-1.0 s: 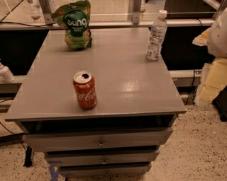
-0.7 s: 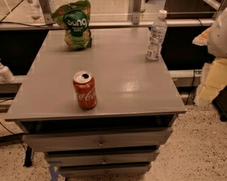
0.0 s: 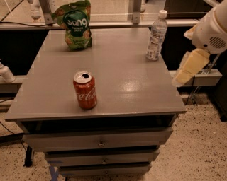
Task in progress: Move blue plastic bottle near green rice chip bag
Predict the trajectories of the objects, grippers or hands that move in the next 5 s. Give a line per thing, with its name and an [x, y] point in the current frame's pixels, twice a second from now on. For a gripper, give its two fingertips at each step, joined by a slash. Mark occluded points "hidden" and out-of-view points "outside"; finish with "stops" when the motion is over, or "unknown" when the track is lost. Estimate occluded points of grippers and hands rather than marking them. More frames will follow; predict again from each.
clear plastic water bottle: [157, 37] [157, 37] [157, 37] [157, 37] [157, 37] [157, 37] [157, 37] [157, 35] [155, 30] [139, 25] [122, 23]
robot gripper: [175, 85]/[176, 75] [168, 67]/[172, 59] [164, 57]/[168, 49] [159, 53]/[164, 45] [154, 53]/[159, 43] [149, 53]/[154, 41] [145, 52]/[150, 37] [146, 45]/[149, 38] [145, 40]/[148, 34] [129, 35]/[132, 29] [113, 33]/[115, 27]

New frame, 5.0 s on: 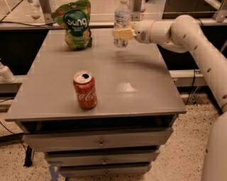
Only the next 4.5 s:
clear plastic water bottle: [122, 23] [111, 21] [101, 22] [97, 27] stops
robot gripper: [113, 33]/[115, 27] [101, 30]/[104, 24] [92, 31]/[94, 25] [88, 35]/[91, 29] [88, 38]/[90, 32] [88, 38]/[90, 32] [88, 41]/[92, 31] [90, 45]/[96, 31] [97, 46]/[103, 30] [109, 43]/[116, 28]

